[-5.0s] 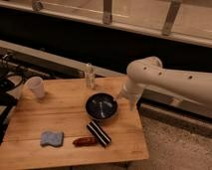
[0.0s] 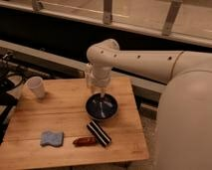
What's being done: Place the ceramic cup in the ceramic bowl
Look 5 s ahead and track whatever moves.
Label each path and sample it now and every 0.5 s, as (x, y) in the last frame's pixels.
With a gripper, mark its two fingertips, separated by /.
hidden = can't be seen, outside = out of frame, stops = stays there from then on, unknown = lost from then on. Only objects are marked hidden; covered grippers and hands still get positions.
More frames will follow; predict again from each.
robot's right gripper: (92, 93)/(104, 96) (94, 96)/(101, 98) (93, 98)/(102, 100) (81, 89)/(102, 94) (65, 81)/(87, 87) (57, 79)/(80, 85) (57, 78)/(79, 83) (36, 80)/(59, 85) (31, 80)/(54, 84) (29, 80)/(52, 84) (30, 81)/(53, 85)

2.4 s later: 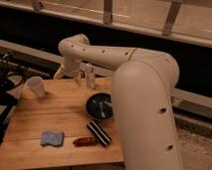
white cup: (36, 87) (36, 87) (36, 87) (36, 87) (36, 87) (36, 87) (37, 86) (38, 85) (40, 84) (41, 82) (42, 81)
robot's right gripper: (57, 80)/(79, 86) (59, 77)/(81, 82) (41, 79)/(63, 84) (31, 79)/(54, 83) (30, 80)/(53, 85) (29, 81)/(52, 85) (32, 83)/(53, 88) (35, 86)/(51, 90) (40, 89)/(45, 90) (41, 88)/(44, 88) (43, 86)/(46, 87)

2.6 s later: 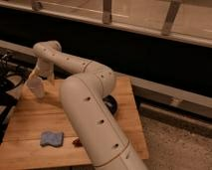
white cup: (36, 87) (37, 86) (39, 85) (40, 83) (41, 82) (43, 81) (44, 80) (45, 78) (46, 77) (48, 76) (49, 75)
robot's right gripper: (30, 81)/(53, 85) (33, 84)/(54, 89) (36, 87)/(50, 90) (41, 89)/(44, 90) (42, 87)/(45, 87) (44, 85)/(47, 86) (47, 84)/(49, 84) (46, 81)/(49, 81) (44, 81)/(47, 82) (48, 84)/(51, 84) (57, 75)/(60, 76)

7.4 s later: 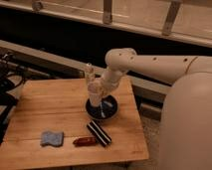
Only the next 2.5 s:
white cup: (95, 94) (95, 97) (95, 98) (95, 99) (96, 101) (102, 106)
robot's right gripper: (101, 96)/(104, 97) (101, 98)/(104, 100) (101, 100)/(104, 102) (96, 97)/(108, 105) (94, 97)/(107, 106) (91, 95)/(110, 106)

